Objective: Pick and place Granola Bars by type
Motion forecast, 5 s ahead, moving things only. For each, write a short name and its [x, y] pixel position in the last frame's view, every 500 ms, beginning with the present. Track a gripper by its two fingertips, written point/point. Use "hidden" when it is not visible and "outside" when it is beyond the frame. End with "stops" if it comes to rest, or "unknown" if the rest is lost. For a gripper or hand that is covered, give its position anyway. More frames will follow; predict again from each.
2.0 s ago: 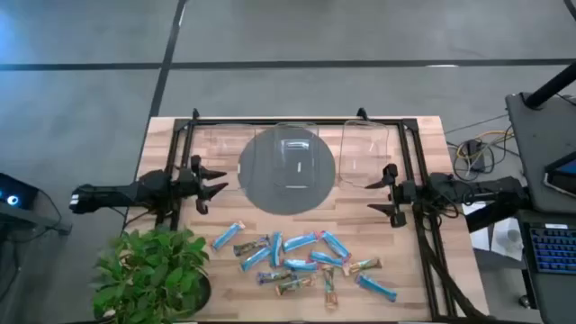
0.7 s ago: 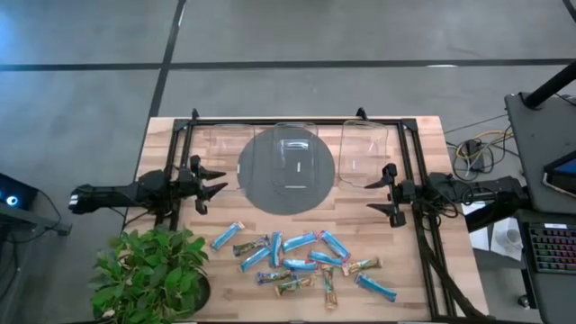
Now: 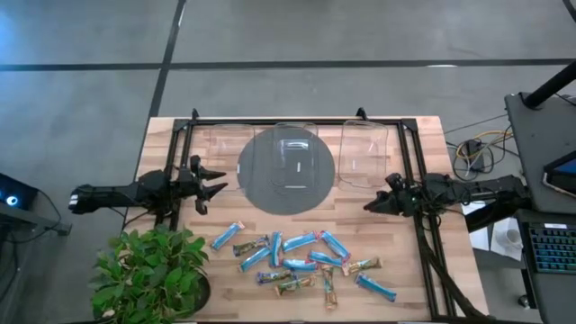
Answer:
green and tan granola bar: [362, 265] [362, 265] [362, 265] [362, 265] hidden [355, 222] [359, 185] [362, 161] stops
robot's right gripper: [369, 209]/[364, 208] [367, 220]/[369, 218] [379, 256]/[380, 244] [368, 277]/[366, 259] [367, 269]/[367, 258] [358, 267]/[358, 263] [366, 174]/[369, 175] [361, 162]/[367, 163] [353, 232]/[356, 222] [339, 243]/[344, 231] [328, 232]/[332, 224]

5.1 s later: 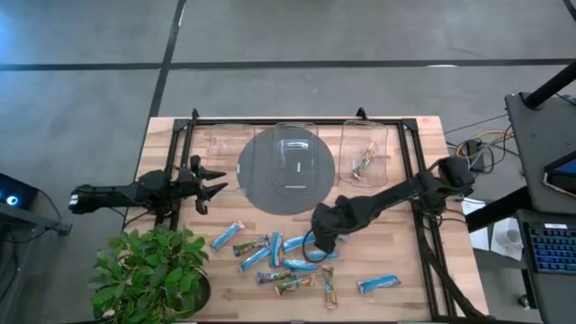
blue granola bar with red ends: [333, 234] [332, 230] [329, 229] [318, 223] [293, 167] [290, 163] stops
robot's left gripper: [226, 176]/[228, 183] [226, 175]/[228, 183] [226, 175]/[227, 181] [221, 167]/[219, 170] [225, 164]/[224, 165] [224, 171]/[229, 174] [242, 211]/[243, 218] [247, 235]/[246, 244] [236, 209]/[239, 216] [251, 231]/[251, 239] [259, 242]/[260, 250]
robot's right gripper: [323, 230]/[326, 225] [332, 223]/[334, 218] [330, 237]/[335, 224] [316, 227]/[316, 227] [292, 160]/[293, 159] [293, 160]/[298, 152] [301, 169]/[306, 156] [309, 164]/[315, 151] [309, 164]/[315, 152] [311, 166]/[316, 154] [314, 168]/[319, 155]

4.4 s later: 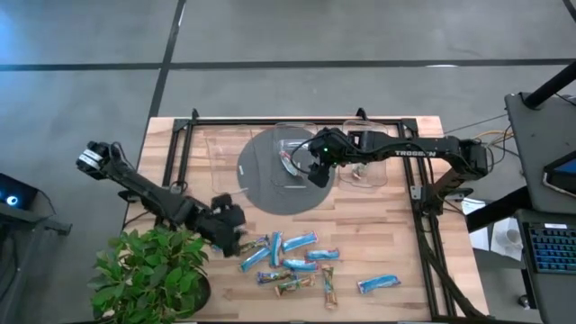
granola bar with dark blue ends: [251, 245] [251, 245] [251, 245] [251, 245] [237, 197] [234, 181] [234, 176] stops
blue granola bar with tan ends: [227, 236] hidden hidden hidden [227, 236] [227, 236] [227, 236] [227, 236] [227, 236] [228, 235] [239, 226]
robot's left gripper: [246, 224]/[248, 232] [258, 241]/[260, 250] [253, 241]/[255, 248] [253, 243]/[253, 245] [249, 193]/[249, 193] [234, 158]/[238, 157] [236, 180]/[240, 186] [223, 224]/[226, 232] [229, 236]/[232, 243] [229, 232]/[231, 236] [237, 229]/[237, 229]
robot's right gripper: [310, 166]/[316, 154] [313, 168]/[319, 155] [315, 170]/[319, 157] [313, 169]/[317, 157] [305, 162]/[310, 150] [303, 160]/[310, 149] [303, 159]/[310, 148] [303, 159]/[310, 148] [303, 161]/[310, 150] [303, 161]/[310, 150] [299, 178]/[298, 165]

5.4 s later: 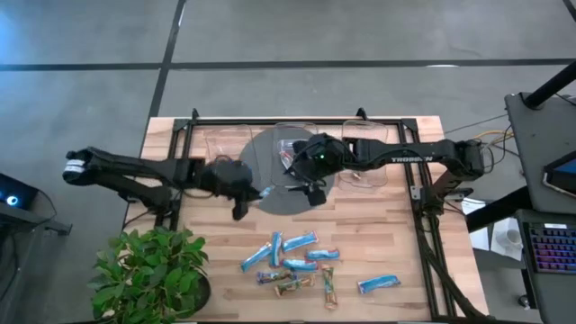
blue granola bar with tan ends: [260, 196] [273, 194] [280, 187] [320, 150] hidden [358, 150] stops
robot's left gripper: [261, 195]/[261, 195] [275, 193]/[275, 193] [284, 188]/[284, 188] [256, 163]/[259, 169] [251, 166]/[255, 173] [243, 171]/[247, 177] [241, 183]/[244, 190] [241, 186]/[243, 194] [240, 208]/[241, 215] [238, 222]/[240, 229] [235, 228]/[237, 235]
robot's right gripper: [289, 188]/[285, 174] [288, 190]/[284, 177] [290, 188]/[289, 183] [312, 151]/[313, 149] [371, 142]/[372, 141] [355, 156]/[365, 150] [334, 194]/[343, 184] [341, 230]/[350, 222] [346, 245]/[353, 234] [360, 276]/[360, 262] [346, 257]/[349, 243]

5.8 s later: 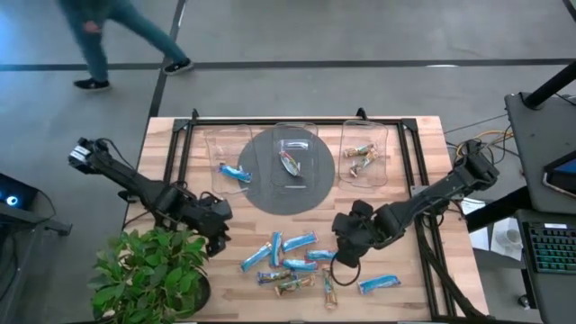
blue granola bar with red ends: [322, 255] [322, 255] [322, 255] [322, 255] [321, 256] [309, 198] [301, 161] stops
robot's left gripper: [229, 230]/[231, 238] [233, 234]/[235, 240] [230, 236]/[232, 242] [230, 235]/[232, 241] [230, 234]/[232, 240] [232, 231]/[234, 238] [233, 229]/[236, 235] [238, 231]/[240, 238] [260, 229]/[262, 236] [296, 231]/[297, 239] [302, 230]/[304, 242]
robot's right gripper: [339, 241]/[343, 228] [330, 255]/[331, 241] [329, 257]/[329, 244] [324, 262]/[323, 249] [323, 256]/[323, 251] [308, 216]/[308, 215] [292, 160]/[297, 161] [311, 219]/[312, 209] [323, 228]/[325, 217] [331, 240]/[334, 228] [338, 245]/[341, 233]

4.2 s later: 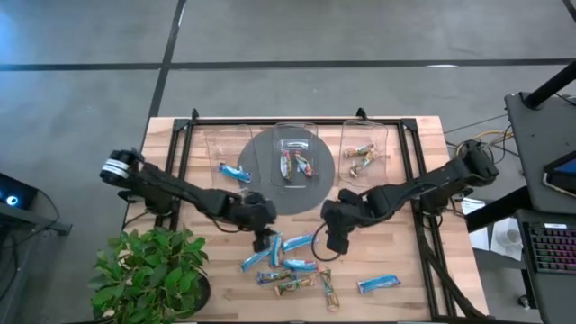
blue granola bar with red ends: [300, 241] [300, 241] [300, 241] [302, 230] [302, 188] [298, 168] stops
blue granola bar: [300, 265] [300, 265] [300, 265] [300, 265] [300, 265] [300, 265] [300, 265] [300, 265] [300, 266] [295, 244] [288, 210]
robot's left gripper: [274, 224]/[276, 232] [301, 234]/[302, 244] [296, 236]/[298, 248] [296, 235]/[297, 240] [296, 172]/[297, 173] [293, 153]/[298, 155] [291, 170]/[295, 176] [267, 210]/[270, 216] [250, 220]/[252, 226] [243, 218]/[245, 224] [244, 213]/[246, 219]
robot's right gripper: [327, 231]/[330, 220] [335, 241]/[339, 230] [338, 244]/[342, 232] [338, 239]/[342, 228] [340, 203]/[348, 195] [336, 206]/[345, 197] [334, 222]/[340, 211] [313, 259]/[315, 247] [302, 273]/[302, 261] [298, 255]/[300, 250] [300, 170]/[303, 168]

